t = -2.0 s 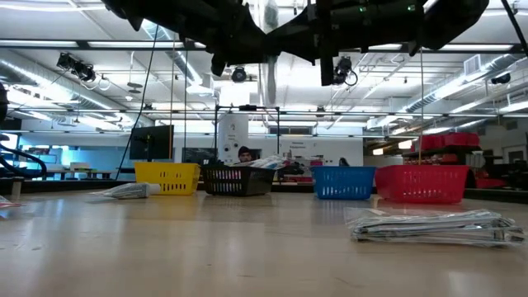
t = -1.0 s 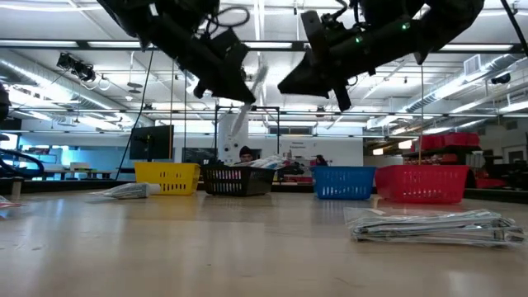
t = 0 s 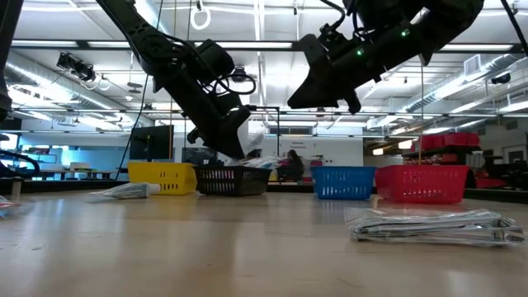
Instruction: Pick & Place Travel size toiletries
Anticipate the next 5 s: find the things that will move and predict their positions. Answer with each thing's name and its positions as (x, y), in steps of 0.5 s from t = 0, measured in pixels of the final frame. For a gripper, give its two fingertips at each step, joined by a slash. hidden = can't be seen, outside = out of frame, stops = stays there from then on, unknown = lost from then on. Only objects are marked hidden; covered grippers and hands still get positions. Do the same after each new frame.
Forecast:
white toothpaste tube: (126, 191) (126, 191) (126, 191) (126, 191) (131, 190) (138, 190) (168, 175) (224, 121) (251, 50) (250, 9) (252, 6)
robot's left gripper: (237, 158)/(242, 158) (238, 147)/(246, 146) (204, 135)/(208, 131) (142, 174)/(146, 173) (121, 193)/(126, 194) (125, 198)/(128, 199) (165, 186)/(167, 184) (233, 125)/(233, 120) (260, 56)/(260, 49) outside outside
robot's right gripper: (287, 103)/(290, 105) (289, 116)/(293, 119) (304, 134)/(310, 138) (303, 134)/(310, 138) (302, 132)/(309, 137) (302, 132)/(309, 137) (291, 118)/(295, 124) (280, 117)/(284, 123) (267, 84)/(270, 93) (261, 32)/(260, 42) (260, 20)/(259, 31)

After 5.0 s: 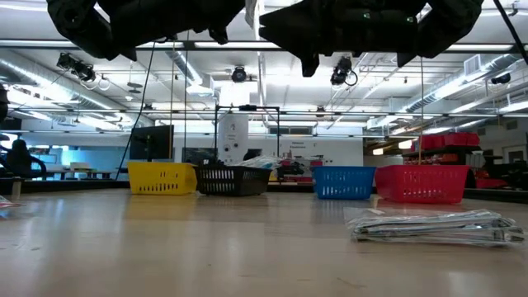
white toothpaste tube: (252, 6) (249, 35) (253, 40) (252, 44) (252, 43) (252, 43) (252, 67) (298, 92) (334, 147) hidden hidden
robot's left gripper: outside (251, 39)/(255, 34) (255, 42)/(259, 38) (253, 45)/(258, 41) (255, 43)/(259, 38) (255, 44)/(259, 38) (251, 70)/(258, 66) (239, 103)/(249, 99) (238, 108)/(248, 103) stops
robot's right gripper: (260, 20)/(259, 31) (264, 45)/(268, 51) (247, 63)/(254, 68) (249, 60)/(256, 66) (249, 60)/(252, 63) (252, 64)/(253, 64) (263, 85)/(263, 85) (309, 105)/(309, 105) (345, 155)/(346, 155) (341, 156)/(344, 157) (296, 88)/(296, 93)

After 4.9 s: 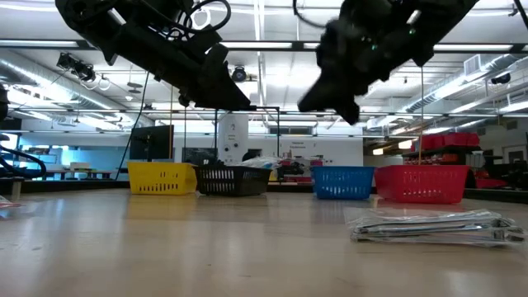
robot's right gripper: (299, 107)/(300, 111) (299, 71)/(298, 76) (306, 75)/(305, 79) (292, 53)/(291, 57) (295, 84)/(296, 87) (305, 75)/(305, 79) (340, 57)/(330, 81) (443, 139)/(416, 157) (493, 218)/(450, 220) (484, 264)/(457, 255) (416, 187)/(409, 187)

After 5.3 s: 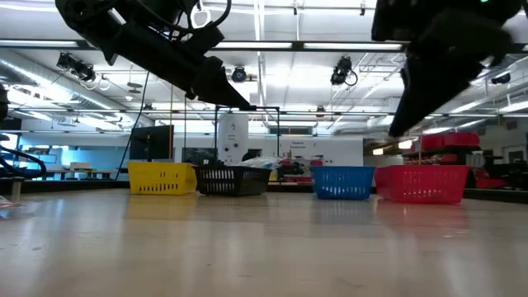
red and white toothpaste tube: (2, 203) (2, 203) (2, 203) (2, 203) (2, 203) (2, 203) (2, 203) (15, 199) (56, 190) (164, 140) (235, 87)
robot's left gripper: (241, 104)/(247, 105) (241, 103)/(250, 100) (242, 102)/(249, 101) (242, 101)/(249, 102) (249, 79)/(237, 65) (96, 146)/(66, 137) outside (4, 205)/outside (65, 193)/(52, 193) (220, 113)/(219, 113) (234, 87)/(236, 89)
robot's right gripper: (393, 136)/(392, 136) (444, 147)/(448, 144) (433, 172)/(439, 166) (405, 152)/(414, 150) (319, 101)/(328, 102) (308, 95)/(316, 94) (304, 98)/(311, 99) (299, 97)/(306, 100) (297, 97)/(304, 101) (282, 100)/(289, 108) (268, 82)/(275, 93)

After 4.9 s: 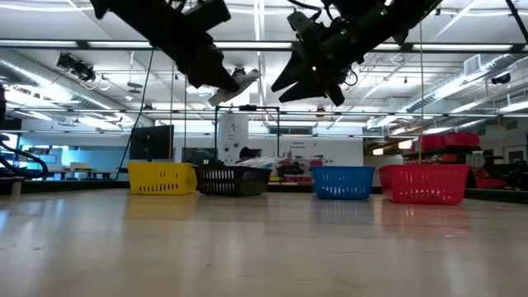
red and white toothpaste tube: (234, 87) (239, 83) (243, 83) (243, 83) (249, 97) (309, 120) (334, 143) (339, 152) (336, 153) (332, 153) hidden
robot's left gripper: (235, 85)/(237, 87) (241, 79)/(243, 81) (243, 79)/(245, 82) (243, 79)/(244, 82) (242, 78)/(246, 84) (241, 78)/(247, 84) (241, 78)/(248, 83) (243, 79)/(249, 84) (244, 80)/(251, 83) (253, 77)/(259, 78) (253, 77)/(259, 78)
robot's right gripper: (272, 89)/(280, 99) (251, 69)/(258, 81) (250, 64)/(255, 73) (252, 68)/(253, 70) (256, 76)/(256, 76) (308, 115)/(308, 115) (338, 125)/(338, 125) (338, 140)/(338, 140) (330, 136)/(330, 136) (331, 142)/(333, 141) (338, 142)/(342, 142)

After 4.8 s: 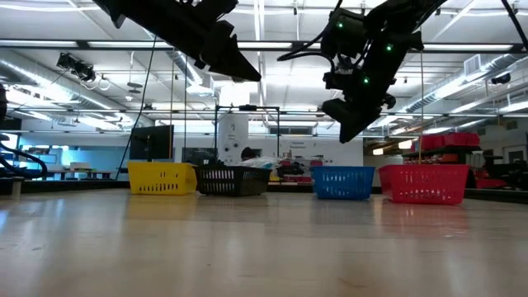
robot's right gripper: (341, 141)/(345, 139) (319, 120)/(324, 122) (443, 101)/(450, 108) outside outside outside outside outside outside outside outside

